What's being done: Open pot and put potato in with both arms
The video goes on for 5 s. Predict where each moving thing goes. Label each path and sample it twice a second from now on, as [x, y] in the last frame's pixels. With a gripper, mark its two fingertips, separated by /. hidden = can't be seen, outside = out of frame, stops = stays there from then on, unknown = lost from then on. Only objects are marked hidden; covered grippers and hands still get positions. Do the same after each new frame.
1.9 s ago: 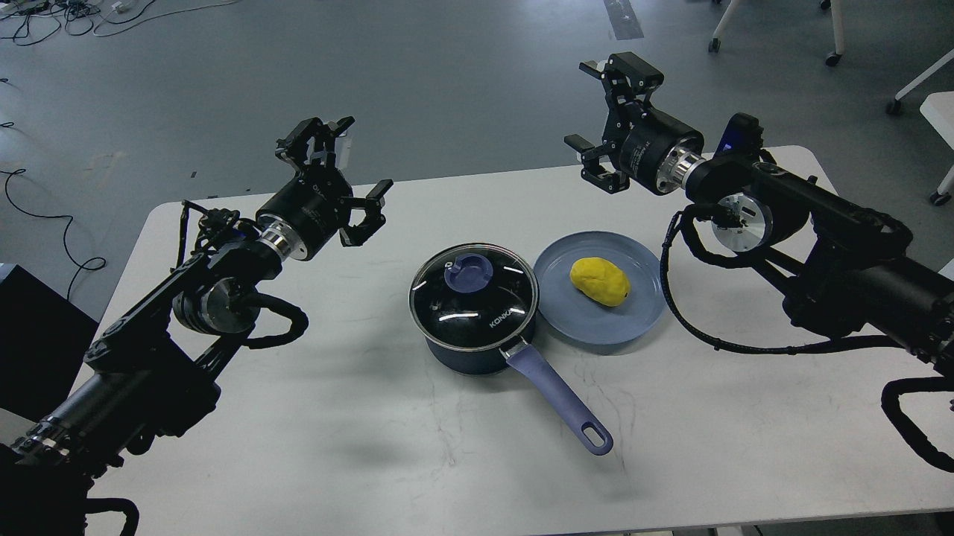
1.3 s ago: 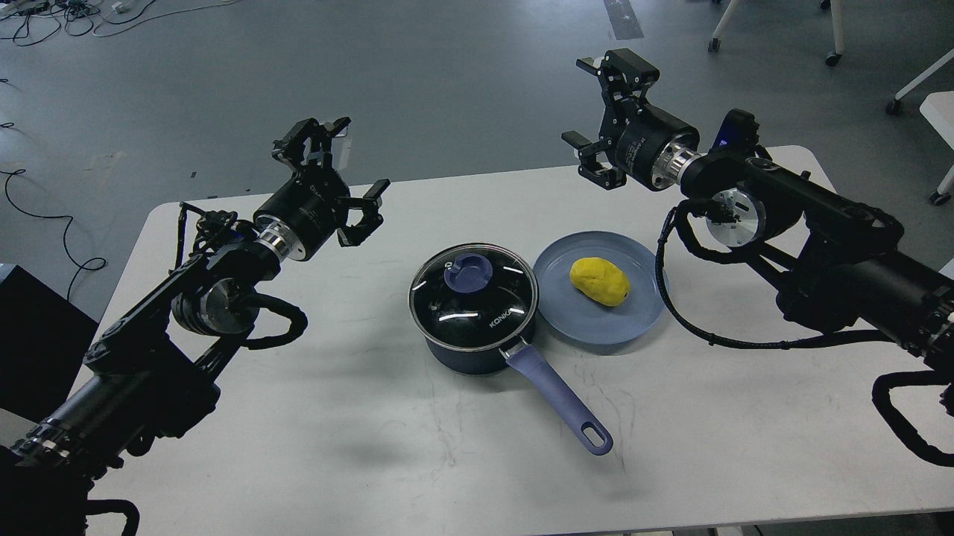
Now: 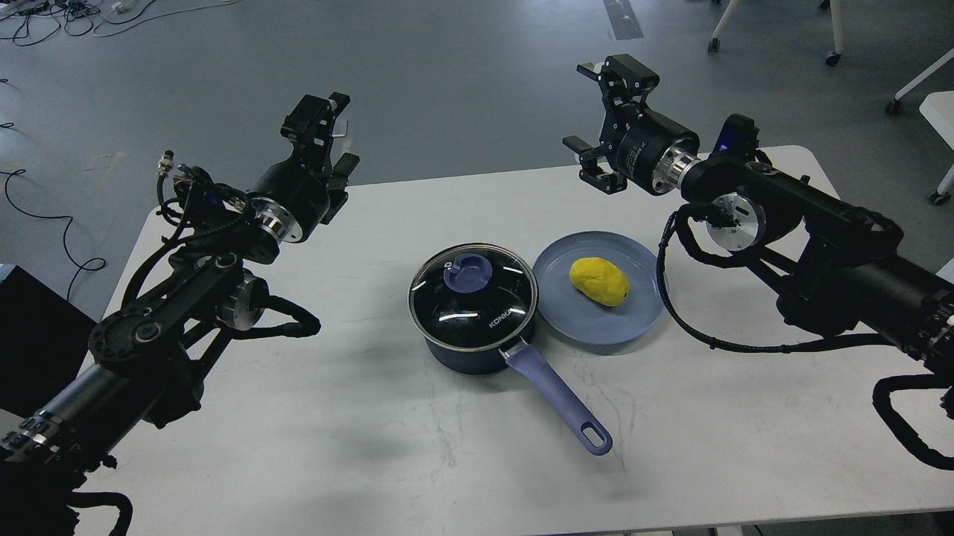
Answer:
robot's left gripper: [336, 90]/[350, 146] [322, 23]/[311, 64] [420, 101]/[379, 104] [490, 240]/[453, 185] [514, 270]/[480, 215] [505, 280]/[480, 240] [503, 285]/[476, 242] [498, 292]/[477, 259] [499, 297]/[475, 260] [499, 282]/[471, 243] [500, 289]/[473, 250]
robot's right gripper: [584, 65]/[568, 132] [612, 75]/[591, 140] [639, 59]/[615, 125] [676, 50]/[648, 116] [683, 49]/[655, 115] [683, 51]/[656, 117] [685, 56]/[658, 121] [685, 60]/[658, 125] [689, 64]/[662, 128] stops

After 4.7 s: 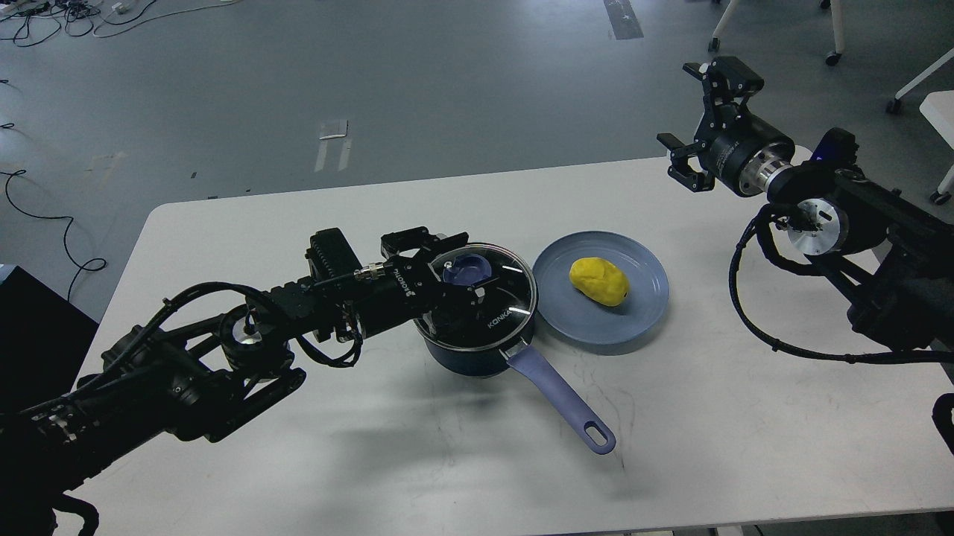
glass lid with blue knob: [474, 296] [474, 298] [475, 299] [475, 299] [475, 299] [475, 299] [475, 299] [473, 295] [473, 295] [451, 280] [377, 258]
robot's left gripper: [501, 281]/[473, 241] [500, 291]/[473, 252] [489, 289]/[466, 259] [491, 294]/[464, 259] [491, 294]/[463, 258] [490, 292]/[462, 256] [489, 292]/[461, 256] [491, 288]/[459, 250] [491, 287]/[474, 264] [484, 259]/[468, 239] [363, 235]/[345, 218]
robot's right gripper: [691, 65]/[664, 129] [691, 67]/[664, 131] [696, 71]/[670, 134] [701, 72]/[674, 136] [701, 74]/[674, 137] [701, 74]/[674, 137] stops

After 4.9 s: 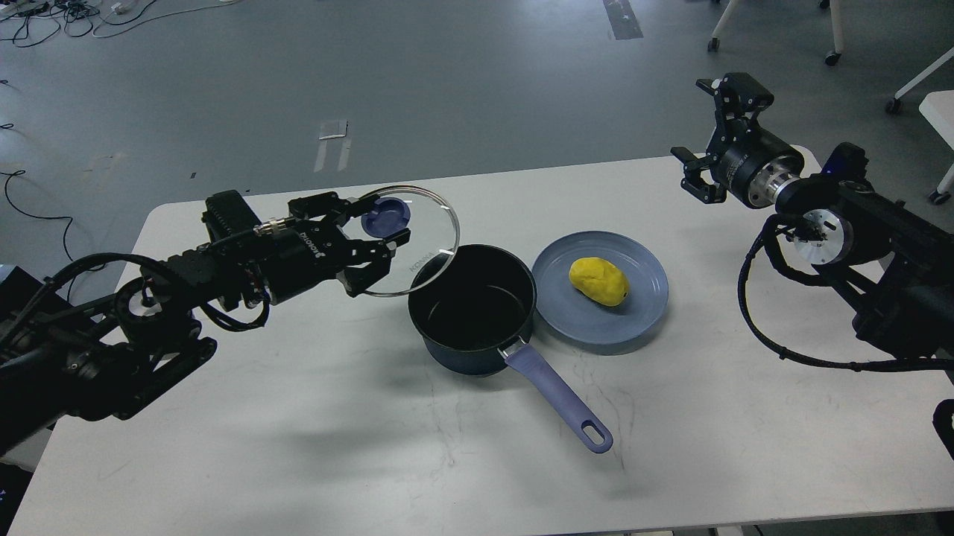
glass lid with blue knob: [401, 241] [321, 298] [323, 326] [329, 331] stops
robot's left gripper: [411, 225]/[394, 207] [325, 283]/[306, 268] [332, 308]/[311, 294] [338, 316]/[300, 292] [330, 279]/[284, 259] [246, 74]/[224, 109] [204, 4]/[241, 74] [263, 46]/[302, 116] [259, 56]/[299, 124] [248, 55]/[290, 123] [244, 53]/[287, 121]
robot's right gripper: [704, 81]/[678, 143] [703, 86]/[677, 148] [704, 86]/[678, 148] [704, 86]/[678, 148] [703, 84]/[677, 146] [687, 73]/[663, 137] [676, 69]/[661, 133] [590, 160]/[628, 172] [576, 250]/[612, 226] [588, 268]/[617, 248] [596, 289]/[619, 273]

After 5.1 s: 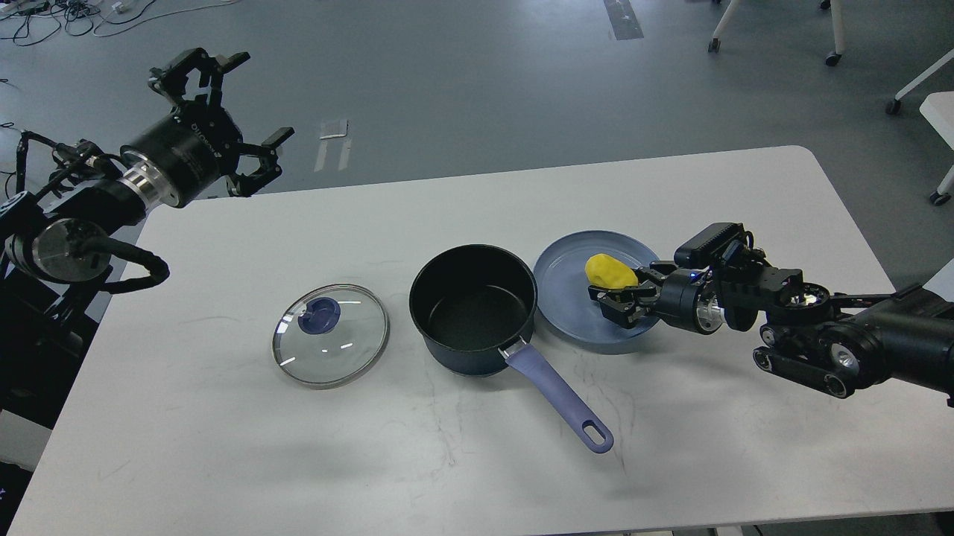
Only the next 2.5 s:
yellow potato: [613, 277] [549, 291] [486, 305] [461, 318] [455, 318] [450, 319]
robot's left gripper: [238, 49]/[283, 117] [232, 48]/[277, 116] [220, 46]/[267, 115] [235, 52]/[281, 119] [273, 107]/[321, 163] [270, 128]/[318, 182]
robot's right gripper: [595, 289]/[615, 276] [536, 233]/[554, 217] [458, 300]/[490, 262] [455, 144]/[488, 163] [541, 65]/[517, 131] [527, 74]/[509, 140]

